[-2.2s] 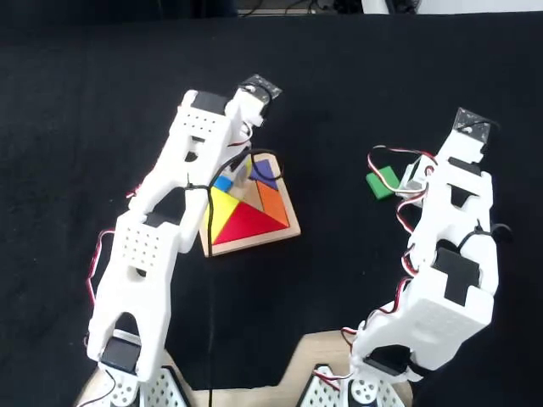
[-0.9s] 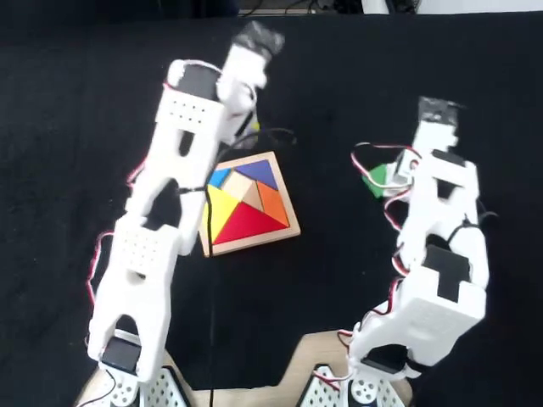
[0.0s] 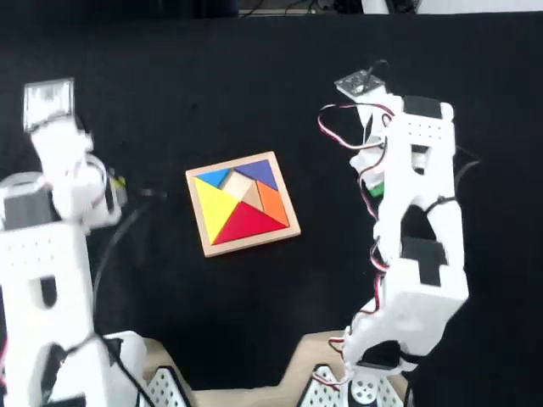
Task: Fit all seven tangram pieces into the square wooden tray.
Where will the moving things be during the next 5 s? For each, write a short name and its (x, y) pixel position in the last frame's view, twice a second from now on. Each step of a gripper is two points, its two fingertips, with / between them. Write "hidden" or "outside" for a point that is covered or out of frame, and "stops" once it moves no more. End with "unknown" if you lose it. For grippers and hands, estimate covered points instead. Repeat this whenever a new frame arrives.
green square piece: (378, 180) (378, 180) (381, 180) (376, 176) (340, 159) (264, 167) (236, 186) stops
left gripper: (121, 181)/(98, 183) (133, 231)/(111, 236) (135, 232)/(113, 237) (137, 233)/(115, 238) (137, 234)/(115, 238) (136, 240)/(114, 243) stops
right gripper: (371, 183)/(396, 168) (367, 188)/(395, 171) (371, 187)/(396, 172) (366, 183)/(390, 169) (330, 166)/(354, 152) (252, 174)/(276, 158) (224, 192)/(247, 176) stops

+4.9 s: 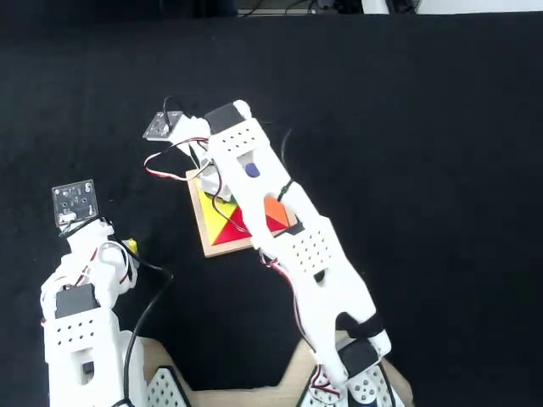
left gripper: (133, 240)/(112, 243) (133, 240)/(112, 243) (133, 240)/(112, 243) (133, 238)/(112, 242) (133, 238)/(112, 242) (133, 238)/(112, 242) (134, 233)/(112, 238) (124, 194)/(95, 201) (87, 130)/(42, 141) (120, 181)/(85, 186) (137, 217)/(110, 220)
right gripper: (224, 197)/(247, 178) (224, 187)/(247, 171) (225, 176)/(247, 164) (255, 161)/(271, 152) (259, 162)/(275, 154) (260, 164)/(277, 156) (274, 157)/(292, 151) (342, 103)/(369, 100) (399, 97)/(434, 94) (368, 176)/(399, 174) (353, 193)/(378, 192)

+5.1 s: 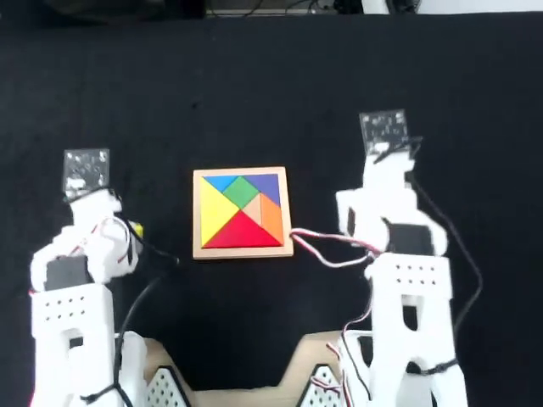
left gripper: (140, 225)/(115, 227) (150, 222)/(125, 222) (155, 235)/(131, 234) (148, 267)/(128, 265) (140, 282)/(122, 280) (141, 283)/(124, 281) (147, 284)/(129, 281) stops
right gripper: (350, 197)/(373, 195) (350, 196)/(373, 196) (347, 216)/(369, 216) (341, 243)/(364, 243) (339, 258)/(361, 259) (339, 265)/(361, 266) stops

